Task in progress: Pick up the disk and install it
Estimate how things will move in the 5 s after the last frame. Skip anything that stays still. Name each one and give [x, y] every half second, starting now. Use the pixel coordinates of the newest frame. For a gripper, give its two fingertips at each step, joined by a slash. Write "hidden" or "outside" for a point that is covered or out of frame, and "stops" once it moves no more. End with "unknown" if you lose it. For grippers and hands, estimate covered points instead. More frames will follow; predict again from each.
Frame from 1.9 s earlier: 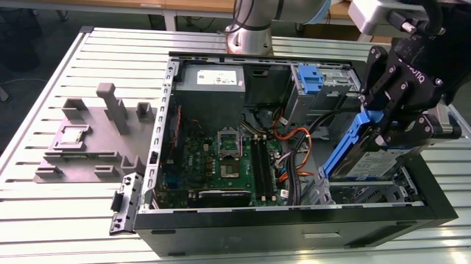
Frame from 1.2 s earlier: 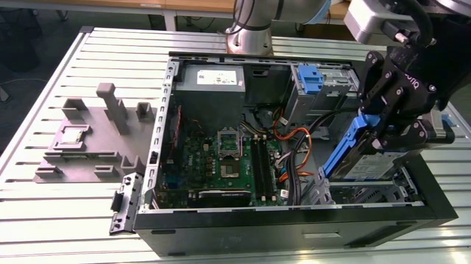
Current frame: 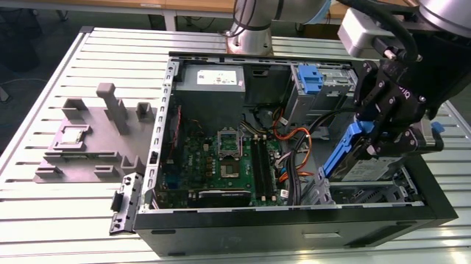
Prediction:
hard disk in blue caddy: [372, 156] [370, 158] [368, 160] [366, 162] [365, 164] [363, 165] [361, 167] [360, 169] [358, 170] [357, 172] [356, 174]
gripper: [352, 139]/[359, 155] [351, 141]/[357, 157] [349, 143]/[355, 159] [348, 145]/[354, 161] [346, 147]/[352, 163] [345, 149]/[351, 164] [344, 150]/[349, 166] [342, 152]/[348, 168] [341, 154]/[346, 169] [340, 156]/[345, 171] [338, 157]/[343, 173]

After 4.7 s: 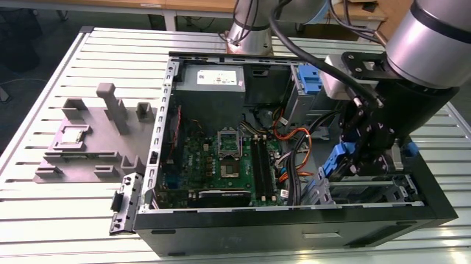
hard disk in blue caddy: [356, 173] [355, 174] [354, 175] [354, 176] [353, 176] [353, 176] [353, 177] [352, 177] [352, 178] [351, 179] [344, 187]

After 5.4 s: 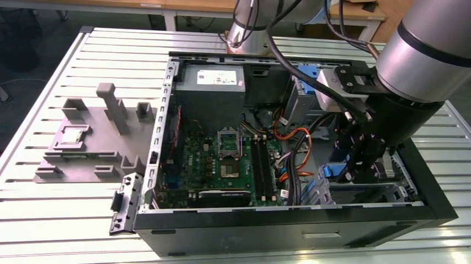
gripper: [334, 160]/[340, 179] [336, 164]/[339, 173] [338, 167]/[338, 169] [338, 168]/[338, 168] [338, 167]/[339, 170] [337, 165]/[340, 173] [338, 164]/[341, 172] [340, 167]/[340, 167] stops

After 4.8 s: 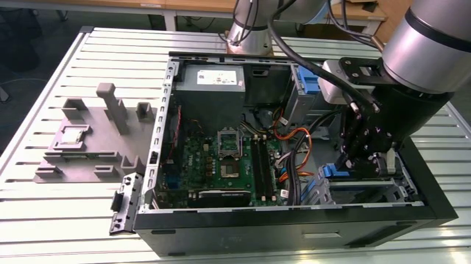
gripper: [340, 167]/[340, 167] [343, 167]/[343, 167] [348, 167]/[348, 167] [349, 166]/[349, 166] [353, 162]/[353, 163] [354, 161]/[354, 162] [354, 162]/[354, 162] [358, 161]/[358, 162] [365, 161]/[365, 161] [370, 160]/[370, 160] [373, 159]/[373, 160]

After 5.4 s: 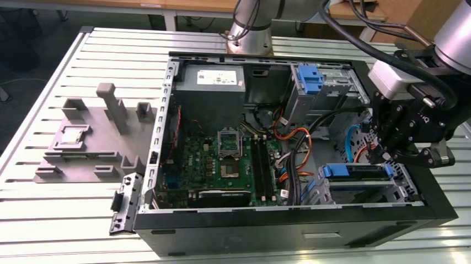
gripper: [374, 159]/[374, 160] [374, 159]/[374, 159] [376, 157]/[376, 157] [376, 157]/[377, 157] [377, 157]/[377, 157] [378, 156]/[378, 156] [380, 155]/[381, 155] [383, 150]/[383, 150] [384, 143]/[384, 144] stops

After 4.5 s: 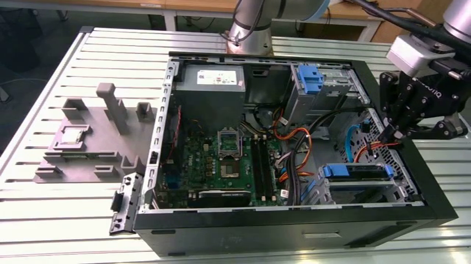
gripper: [384, 140]/[384, 140] [384, 140]/[384, 140] [387, 139]/[387, 139] [390, 136]/[390, 136] [390, 135]/[390, 135] [392, 135]/[393, 135] [397, 136]/[397, 136] stops

